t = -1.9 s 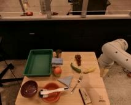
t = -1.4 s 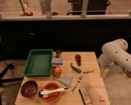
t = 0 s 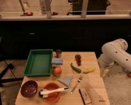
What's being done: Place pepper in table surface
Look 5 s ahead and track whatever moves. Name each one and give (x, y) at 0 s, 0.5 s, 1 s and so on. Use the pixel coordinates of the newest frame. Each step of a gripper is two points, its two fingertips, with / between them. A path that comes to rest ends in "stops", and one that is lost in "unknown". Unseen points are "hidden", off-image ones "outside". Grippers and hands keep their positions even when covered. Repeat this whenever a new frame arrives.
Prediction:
robot's right gripper: (101, 77)/(97, 62) (94, 76)/(92, 61) (83, 74)/(87, 61) (81, 73)/(87, 61) (76, 74)/(83, 63) (72, 74)/(81, 65) (70, 73)/(79, 66) (67, 73)/(76, 66) (68, 72)/(77, 65) (71, 73)/(79, 66) (73, 72)/(76, 69)

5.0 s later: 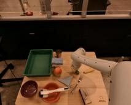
green chili pepper: (75, 69) (75, 69) (75, 66) (76, 64) (83, 68) (88, 74) (86, 77) (89, 78) (92, 80) (93, 81) (93, 82)
robot's right gripper: (73, 72)/(76, 69) (75, 71)/(76, 70) (75, 68)/(75, 67) (76, 66)/(77, 65) (85, 69)/(85, 69) (89, 75)/(89, 74) (87, 78)/(87, 77) (87, 78)/(87, 77) (92, 81)/(93, 80) (93, 84)/(94, 83) (94, 84)/(94, 84)

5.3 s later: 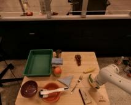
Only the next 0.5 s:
robot's right gripper: (94, 84)/(95, 83) (91, 87)/(97, 81)

